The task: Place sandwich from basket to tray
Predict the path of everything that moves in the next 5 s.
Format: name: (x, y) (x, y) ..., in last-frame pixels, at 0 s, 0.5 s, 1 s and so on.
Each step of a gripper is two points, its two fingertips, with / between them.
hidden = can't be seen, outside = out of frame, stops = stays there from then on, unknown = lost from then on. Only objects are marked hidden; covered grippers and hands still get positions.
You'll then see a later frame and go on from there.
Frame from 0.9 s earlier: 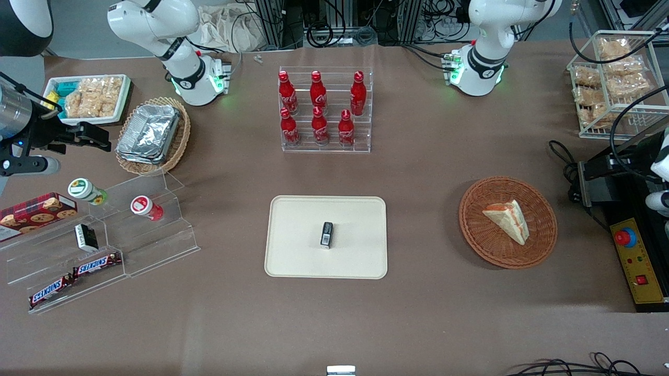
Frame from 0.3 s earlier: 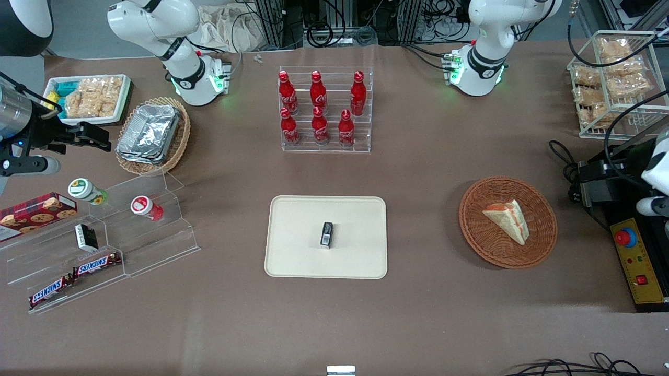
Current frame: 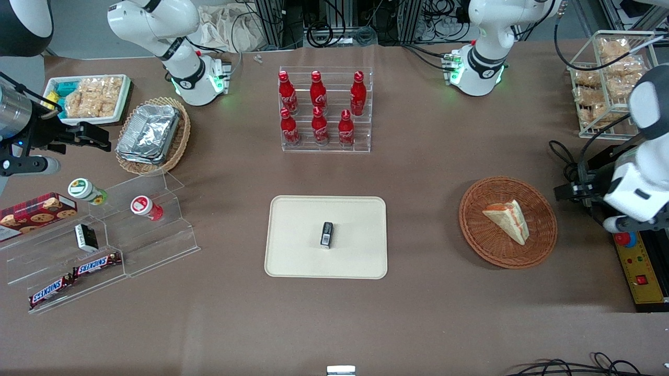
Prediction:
triangular sandwich: (508, 219) (508, 219) (508, 219) (508, 219) (511, 219) (523, 202) (519, 189) (470, 192) (415, 214) (381, 224) (371, 228)
gripper: (559, 202)/(597, 197) (524, 220)/(551, 205) (511, 220)/(532, 202) (509, 225)/(527, 206) (512, 225)/(522, 212) (527, 209)/(532, 203) (532, 189)/(537, 186) (474, 185)/(480, 183) (413, 202)/(419, 202) (381, 217)/(385, 217) (373, 224)/(376, 224)

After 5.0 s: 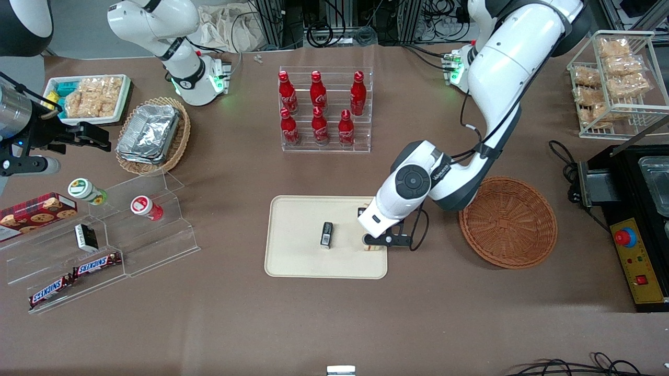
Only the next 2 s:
gripper: (373, 224)/(376, 224) (370, 225)/(379, 226) (364, 226)/(391, 224) (396, 206)/(428, 204) (467, 185)/(506, 186)

